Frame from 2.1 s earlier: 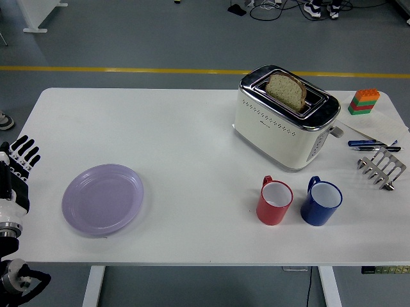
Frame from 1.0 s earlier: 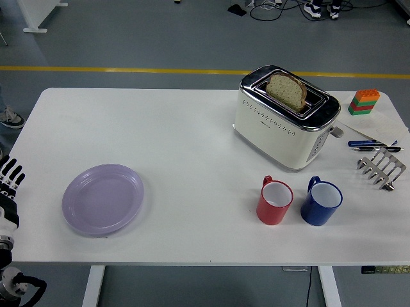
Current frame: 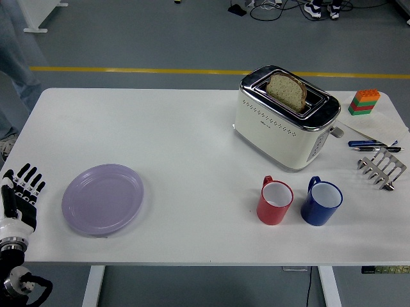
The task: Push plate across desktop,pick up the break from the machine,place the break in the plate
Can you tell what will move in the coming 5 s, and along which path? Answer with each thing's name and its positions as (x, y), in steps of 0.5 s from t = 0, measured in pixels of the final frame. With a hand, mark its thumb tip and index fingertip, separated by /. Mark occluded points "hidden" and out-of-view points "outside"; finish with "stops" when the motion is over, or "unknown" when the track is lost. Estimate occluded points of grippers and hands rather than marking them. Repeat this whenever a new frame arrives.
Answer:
purple plate: (102, 200) (102, 200) (102, 200) (104, 200) (111, 201) (124, 201) (138, 201) (151, 201) (162, 200) (173, 201) (183, 203)
left robot hand: (12, 171)/(29, 164) (24, 172)/(42, 167) (31, 173)/(49, 168) (41, 173)/(58, 169) (53, 172)/(70, 169) (68, 168)/(85, 165) (82, 166)/(99, 163) (95, 164)/(112, 161) (105, 161)/(123, 158) (117, 161)/(135, 160) (128, 160)/(146, 158)

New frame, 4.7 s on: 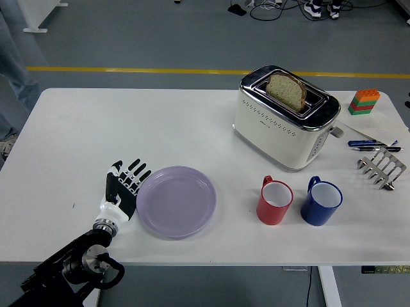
purple plate: (176, 202) (188, 203) (194, 204) (199, 204) stops
left robot hand: (121, 162)/(139, 160) (132, 159)/(150, 157) (139, 157)/(157, 156) (144, 154)/(162, 153) (145, 150)/(163, 149) (131, 138)/(149, 136) (102, 130)/(121, 129) (49, 139)/(71, 138) (22, 148)/(38, 143) (0, 156)/(15, 147) (3, 156)/(26, 147)
right robot hand: outside outside outside outside outside outside outside (387, 75)/(402, 54) (341, 72)/(353, 50) (300, 70)/(309, 46) (281, 80)/(292, 54)

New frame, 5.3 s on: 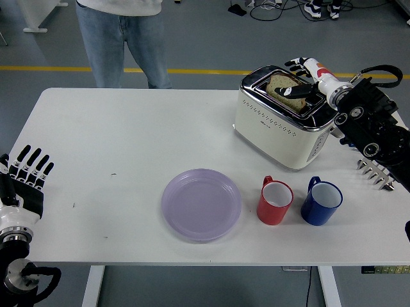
slice of bread: (285, 97) (285, 97) (283, 100) (287, 93) (302, 60) (297, 46) (250, 92) (224, 146) (209, 177) (201, 189) (199, 195)
left robot hand: (7, 155)/(29, 146) (10, 157)/(33, 148) (13, 156)/(35, 148) (13, 154)/(35, 146) (11, 154)/(33, 146) (10, 157)/(33, 147) (12, 159)/(34, 149) stops
right robot hand: (276, 90)/(285, 64) (272, 97)/(284, 71) (276, 97)/(287, 76) (286, 86)/(294, 68) (305, 49)/(313, 34) (300, 32)/(311, 18) (255, 79)/(266, 61) (228, 132)/(237, 115) (212, 162)/(222, 146) (204, 175)/(213, 160) (202, 182)/(209, 165)

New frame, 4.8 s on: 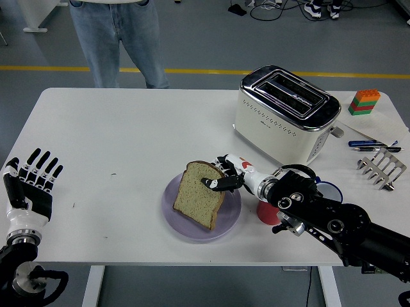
left robot hand: (17, 159)/(39, 149) (12, 156)/(33, 146) (11, 157)/(33, 147) (12, 159)/(33, 149) (10, 156)/(33, 145) (8, 147)/(31, 136) (8, 141)/(32, 130) (13, 143)/(37, 133) (22, 143)/(46, 134) (35, 138)/(58, 132) (45, 134)/(68, 129)
right robot hand: (202, 180)/(211, 165) (201, 184)/(207, 166) (203, 179)/(204, 157) (207, 160)/(208, 135) (263, 110)/(257, 79) (363, 82)/(350, 55) (408, 123)/(403, 112) (398, 146)/(389, 124) (391, 158)/(380, 132) (390, 163)/(379, 138) (393, 166)/(381, 142)

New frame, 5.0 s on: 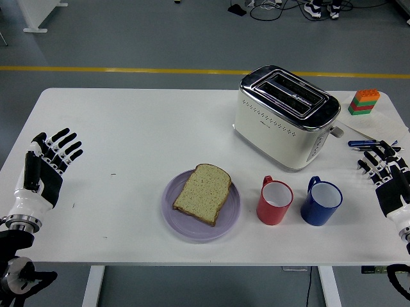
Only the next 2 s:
right robot hand: (393, 166)/(381, 142) (397, 168)/(386, 144) (405, 164)/(395, 142) (405, 163)/(394, 140) (405, 162)/(393, 139)

